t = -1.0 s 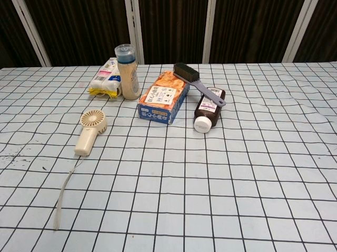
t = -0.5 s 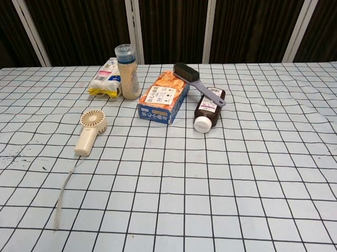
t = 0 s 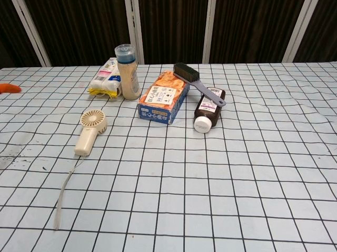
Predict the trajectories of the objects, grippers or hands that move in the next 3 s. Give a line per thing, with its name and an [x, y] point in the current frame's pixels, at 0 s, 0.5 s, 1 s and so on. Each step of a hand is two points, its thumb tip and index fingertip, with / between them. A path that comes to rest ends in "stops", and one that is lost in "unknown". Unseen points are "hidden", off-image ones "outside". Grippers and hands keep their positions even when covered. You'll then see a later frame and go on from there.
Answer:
robot hand: [0, 137]/[21, 90] [53, 139]/[73, 122] [63, 141]/[82, 124] [68, 144]/[87, 129] [68, 145]/[87, 129] [71, 145]/[88, 128] [43, 129]/[60, 78]

